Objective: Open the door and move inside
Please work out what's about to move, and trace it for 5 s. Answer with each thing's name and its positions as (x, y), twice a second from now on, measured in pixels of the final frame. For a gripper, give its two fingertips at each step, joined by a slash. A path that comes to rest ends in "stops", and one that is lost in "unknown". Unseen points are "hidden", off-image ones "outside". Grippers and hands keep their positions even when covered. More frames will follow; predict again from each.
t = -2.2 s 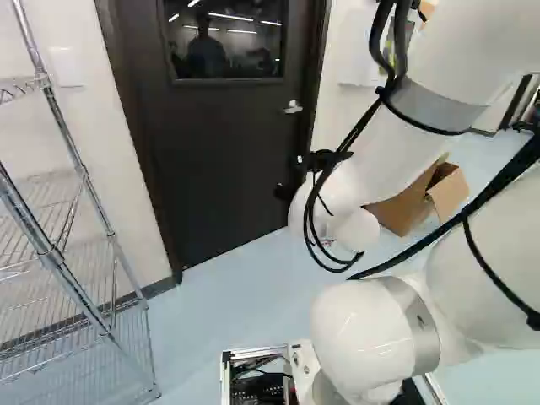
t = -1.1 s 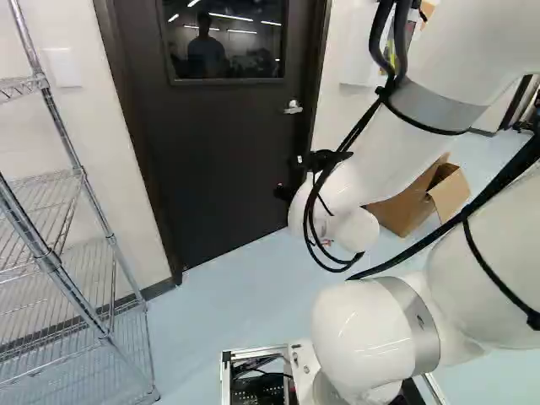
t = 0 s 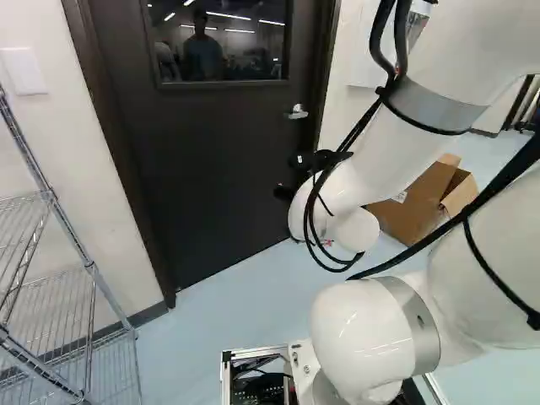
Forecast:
dark door with window and lever handle: (212, 128) (188, 137) (160, 146) (156, 152) (152, 157) stops
robot's right gripper: (279, 183)/(316, 182) (279, 183)/(316, 182) (279, 183)/(316, 182) (279, 183)/(316, 182) (279, 183)/(316, 182) (279, 183)/(316, 181) (279, 177)/(316, 175) (282, 166)/(318, 163) (281, 155)/(318, 150) (276, 146)/(311, 135) (272, 141)/(305, 123)

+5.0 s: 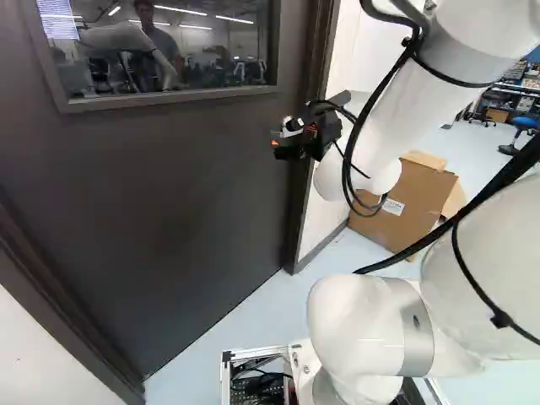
robot's right gripper: (272, 141)/(305, 123) (268, 145)/(295, 122) (266, 135)/(292, 110) (265, 131)/(290, 104) (263, 127)/(291, 109) (262, 122)/(292, 114) (261, 119)/(291, 116) (260, 124)/(289, 123) (259, 131)/(285, 130) (259, 140)/(285, 140) (259, 149)/(284, 150)

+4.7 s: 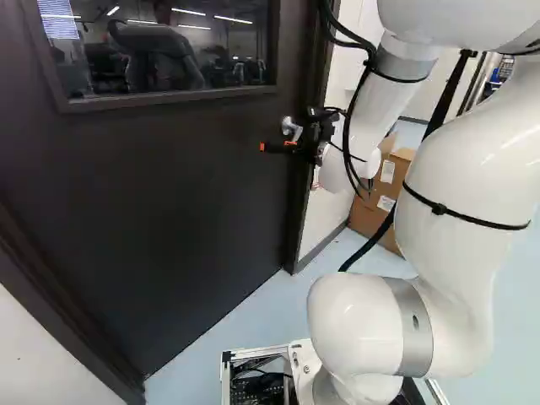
dark door with window and lever handle: (154, 159) (152, 158) (152, 158) (152, 158) (152, 158) (150, 157) (148, 155) (143, 153) (138, 151) (134, 150) (130, 149)
robot's right gripper: (259, 144)/(284, 144) (259, 152)/(283, 154) (258, 157)/(283, 158) (256, 156)/(280, 157) (254, 152)/(277, 153) (252, 149)/(275, 149) (247, 146)/(268, 146) (237, 143)/(257, 142) (227, 141)/(246, 139) (216, 140)/(235, 137) (205, 140)/(224, 135)

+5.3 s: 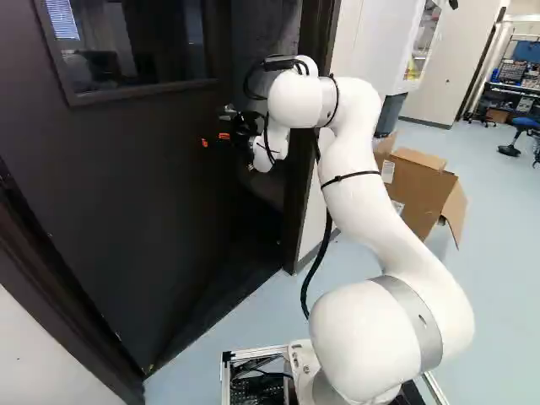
robot's right gripper: (200, 140)/(218, 134) (199, 140)/(217, 134) (196, 142)/(216, 137) (199, 141)/(221, 139) (202, 134)/(227, 138) (207, 130)/(233, 138) (213, 134)/(241, 138) (218, 135)/(249, 136) (221, 134)/(252, 139) (221, 134)/(252, 141) (213, 133)/(244, 140)

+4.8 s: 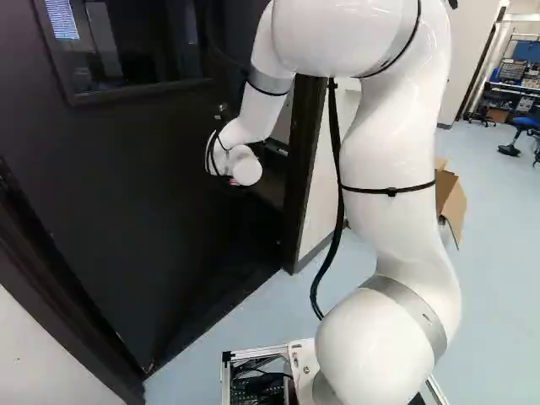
dark door with window and lever handle: (124, 148) (124, 148) (124, 148) (124, 148) (123, 148) (117, 147) (110, 147) (102, 146) (96, 146) (92, 146) (88, 146)
robot's right gripper: (217, 133)/(248, 140) (209, 136)/(240, 142) (205, 137)/(236, 143) (195, 141)/(226, 139) (184, 142)/(216, 140) (172, 142)/(205, 140) (155, 143)/(190, 139) (137, 146)/(173, 140) (122, 150)/(161, 143) (112, 155)/(152, 146) (104, 157)/(146, 147)

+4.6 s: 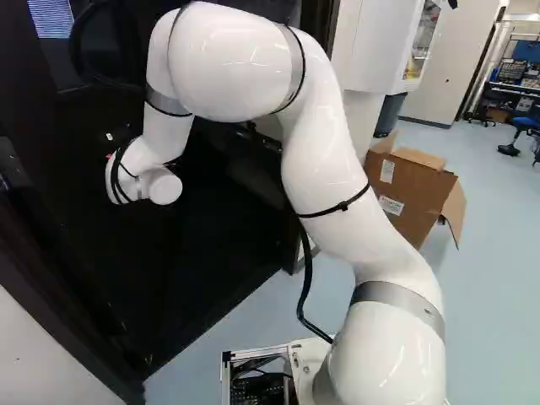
dark door with window and lever handle: (91, 146) (88, 146) (84, 147) (81, 147) (78, 148) stops
robot's right gripper: (110, 155)/(151, 146) (103, 157)/(144, 147) (99, 158)/(140, 148) (120, 155)/(161, 148) (149, 151)/(186, 148) (159, 149)/(196, 146) (162, 150)/(199, 143) (170, 152)/(206, 143) (183, 152)/(219, 144) (198, 151)/(232, 144) (211, 152)/(246, 145)

